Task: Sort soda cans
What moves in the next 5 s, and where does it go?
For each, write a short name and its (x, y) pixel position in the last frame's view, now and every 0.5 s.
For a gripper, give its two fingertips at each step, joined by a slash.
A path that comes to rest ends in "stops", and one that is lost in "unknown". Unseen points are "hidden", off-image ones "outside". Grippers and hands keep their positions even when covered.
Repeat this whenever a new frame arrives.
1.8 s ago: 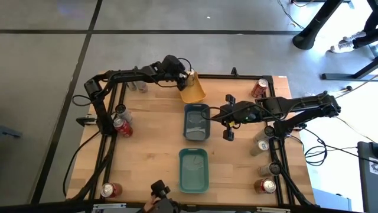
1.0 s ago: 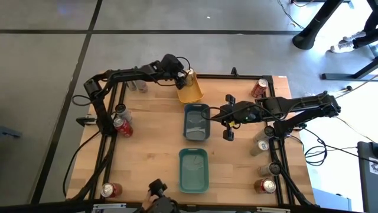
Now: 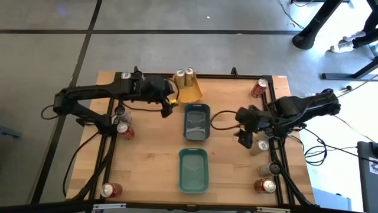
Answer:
slim silver can: (259, 148) hidden hidden hidden hidden hidden hidden (223, 133) (219, 132) (213, 131) (207, 127)
robot's left gripper: (174, 93)/(178, 104) (175, 101)/(179, 113) (176, 103)/(179, 115) (176, 103)/(179, 115) (176, 103)/(179, 115) (176, 103)/(179, 115) (176, 103)/(179, 115) (182, 105)/(185, 117) (190, 114)/(192, 127) (192, 120)/(193, 133) (195, 120)/(197, 133)
robot's right gripper: (235, 136)/(238, 128) (252, 148)/(262, 139) (257, 150)/(269, 143) (256, 149)/(268, 142) (253, 150)/(265, 143) (255, 151)/(265, 145) (253, 151)/(260, 146) (232, 137)/(237, 128) (211, 136)/(215, 127) (206, 135)/(209, 125) (201, 129)/(204, 119)

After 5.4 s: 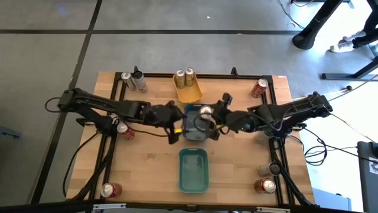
slim silver can: (205, 115) (201, 94) (197, 84) (195, 85) stops
robot's left gripper: (188, 116)/(190, 129) (172, 108)/(175, 120) (172, 106)/(175, 118) (172, 106)/(176, 118) (172, 107)/(176, 118) (171, 107)/(175, 118) (160, 99)/(167, 108) (138, 85)/(148, 90) (134, 74)/(145, 77) stops
robot's right gripper: (201, 117)/(204, 107) (198, 93)/(203, 85) (193, 81)/(197, 75) (191, 82)/(196, 76) (191, 85)/(196, 78) (193, 82)/(201, 74) (198, 86)/(205, 76) (198, 94)/(203, 83) (197, 97)/(202, 87) stops

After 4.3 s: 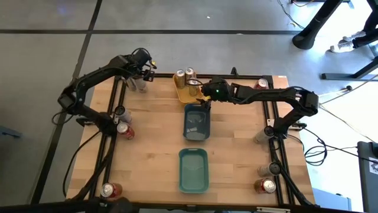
clear bottle with black cap: (140, 82) (140, 82) (140, 82) (143, 83) (147, 84) stops
robot's left gripper: (134, 73)/(145, 76) (134, 73)/(145, 77) (131, 70)/(143, 73) (135, 75)/(146, 78) (140, 78)/(150, 81) (147, 79)/(157, 83) (142, 78)/(152, 82) (127, 67)/(139, 72) (122, 69)/(134, 72) (123, 73)/(133, 79) (126, 71)/(136, 77)

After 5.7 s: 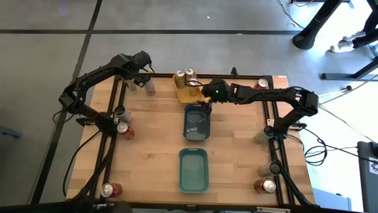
robot's left gripper: (125, 71)/(134, 78) (125, 70)/(137, 74) (127, 74)/(139, 75) (122, 76)/(133, 73) (120, 76)/(131, 73) (121, 77)/(132, 74) (121, 78)/(132, 76) (121, 79)/(131, 76) (121, 78)/(129, 76) (121, 75)/(129, 73) (118, 68)/(126, 68)

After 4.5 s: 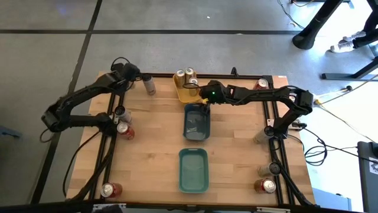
slim silver can: hidden hidden (138, 66) (159, 71) (177, 78) (183, 80) hidden hidden hidden (183, 86) (183, 86)
robot's left gripper: (121, 75)/(129, 73) (118, 68)/(126, 68) (122, 57)/(130, 59) (153, 63)/(161, 68) (174, 72)/(181, 78) (180, 74)/(186, 79) (181, 78)/(187, 83) (181, 78)/(188, 83) (181, 76)/(189, 83) (165, 69)/(174, 76) (156, 63)/(167, 72)
robot's right gripper: (196, 103)/(200, 92) (196, 103)/(201, 92) (201, 97)/(206, 86) (212, 113)/(215, 102) (212, 118)/(215, 108) stops

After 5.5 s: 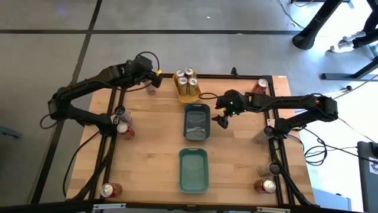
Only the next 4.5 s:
clear bottle with black cap: (148, 85) (148, 85) (148, 85) (148, 85) (149, 85) hidden (165, 99) (175, 103) (189, 108) (194, 109)
robot's left gripper: (145, 66)/(158, 73) (138, 70)/(152, 75) (140, 74)/(153, 78) (142, 76)/(154, 81) (144, 78)/(153, 82) (148, 82)/(156, 87) (151, 88)/(158, 95) (170, 97)/(174, 106) (182, 100)/(186, 110) (190, 98)/(194, 108)
robot's right gripper: (212, 119)/(215, 108) (211, 118)/(214, 108) (211, 118)/(215, 108) (211, 118)/(215, 108) (211, 118)/(215, 108) (216, 120)/(219, 110) (214, 116)/(217, 105) (208, 112)/(210, 103) (204, 108)/(204, 107) (201, 112)/(201, 111)

